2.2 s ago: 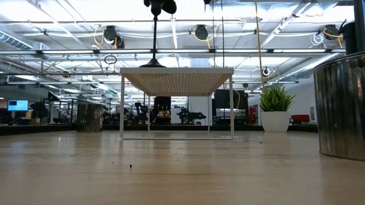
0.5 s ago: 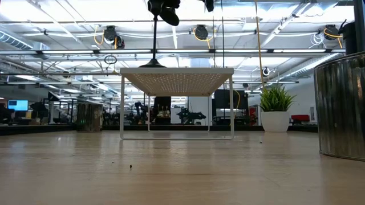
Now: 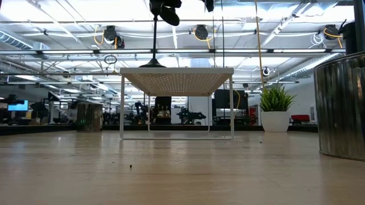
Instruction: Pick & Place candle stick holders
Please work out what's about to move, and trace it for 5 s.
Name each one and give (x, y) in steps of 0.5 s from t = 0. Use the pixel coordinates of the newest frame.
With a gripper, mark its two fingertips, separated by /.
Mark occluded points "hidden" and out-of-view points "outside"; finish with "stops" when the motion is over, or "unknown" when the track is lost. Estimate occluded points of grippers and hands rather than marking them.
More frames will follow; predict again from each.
medium black candlestick holder: (176, 5) (171, 9) (166, 13) (160, 18) (158, 26) (155, 34) (158, 43) (160, 43) (161, 45) (163, 48) (163, 52)
robot's left gripper: (179, 8)/(180, 7) (177, 12)/(177, 12) (171, 19)/(171, 19) (158, 27)/(158, 27) (153, 30)/(153, 30) (158, 45)/(158, 44) (160, 51)/(160, 51) (163, 56)/(163, 55) (165, 58)/(165, 57) (166, 62)/(165, 61) (164, 66)/(164, 66)
robot's right gripper: outside outside (184, 5)/(188, 13) (201, 17)/(204, 23) (218, 28)/(221, 33) (226, 15)/(229, 20) (234, 19)/(236, 25) (256, 20)/(257, 28) stops

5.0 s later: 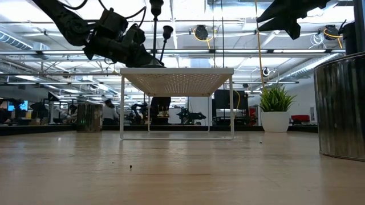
robot's left gripper: (164, 66)/(164, 66) (164, 69)/(164, 68) (162, 74)/(162, 72) (162, 76)/(162, 72) (161, 75)/(161, 68) (143, 69)/(145, 64) (125, 52)/(128, 40) (122, 46)/(126, 31) (121, 45)/(120, 27) stops
robot's right gripper: (256, 21)/(258, 29) (256, 21)/(258, 29) (256, 21)/(258, 29) (256, 21)/(258, 29) (256, 21)/(258, 29) (256, 22)/(258, 29) (256, 22)/(258, 29) (266, 15)/(263, 23) outside outside outside

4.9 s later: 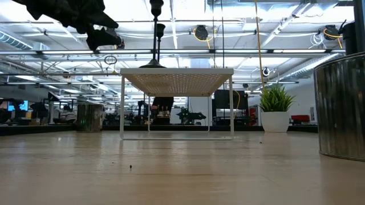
short black candlestick holder: hidden hidden hidden hidden hidden hidden hidden hidden (281, 27) (258, 24) (230, 20)
robot's left gripper: (121, 43)/(118, 27) (120, 45)/(117, 29) (120, 46)/(116, 31) (120, 46)/(116, 30) (120, 46)/(116, 30) (120, 46)/(116, 30) (119, 47)/(117, 29) (123, 42)/(122, 23) (125, 42)/(126, 27) (129, 19)/(132, 4) (134, 3)/outside
robot's right gripper: outside outside outside outside outside outside outside outside outside outside (240, 0)/(240, 1)

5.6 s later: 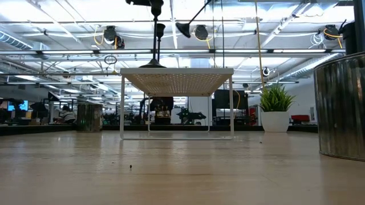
short black candlestick holder: (197, 15) (185, 21) (174, 27) (166, 31) (164, 33) (161, 36) (157, 40) (154, 41) (158, 40) (164, 45) (163, 51)
robot's left gripper: (155, 6)/(160, 2) (167, 15)/(169, 13) (171, 27)/(173, 28) (171, 28)/(173, 30) (174, 27)/(175, 28) (171, 32)/(171, 32) (163, 37)/(163, 37) (165, 37)/(165, 37) (163, 31)/(163, 30) (170, 39)/(170, 38) (168, 43)/(168, 43)
robot's right gripper: (214, 0)/(214, 1) (195, 14)/(195, 15) (185, 19)/(185, 19) (183, 18)/(183, 18) (180, 20)/(180, 21) (179, 22)/(179, 23) (178, 11)/(181, 18) (191, 4)/(193, 10) outside outside outside/(249, 3)

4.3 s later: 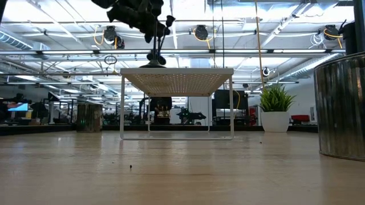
short black candlestick holder: (163, 41) (164, 49) (163, 54) (163, 57) (163, 57) (162, 58) (160, 60) stops
robot's left gripper: (169, 34)/(169, 33) (170, 42)/(170, 42) (168, 48)/(168, 48) (167, 53)/(167, 53) (168, 53)/(168, 52) (166, 54)/(166, 54) (165, 56)/(165, 55) (165, 59)/(165, 59) (165, 61)/(165, 60) (165, 66)/(165, 63) (165, 68)/(165, 61)
robot's right gripper: outside outside/(247, 1) outside/(253, 5) (257, 4)/(258, 10) (255, 9)/(256, 14) (255, 7)/(256, 13) stops

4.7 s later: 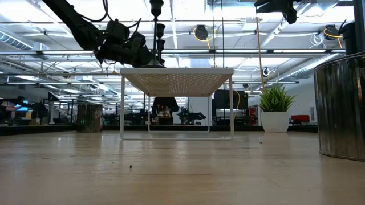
robot's left gripper: (165, 67)/(165, 62) (164, 68)/(165, 61) (151, 68)/(153, 63) (138, 60)/(143, 54) (133, 49)/(138, 39) (123, 69)/(128, 59) (105, 81)/(115, 75) (103, 89)/(114, 83) (103, 83)/(118, 74) (104, 80)/(119, 71) (97, 83)/(115, 75)
robot's right gripper: (254, 6)/(255, 11) (254, 6)/(255, 11) (254, 6)/(255, 11) (254, 6)/(255, 11) (260, 18)/(261, 23) (278, 27)/(278, 31) (286, 29)/(285, 34) stops

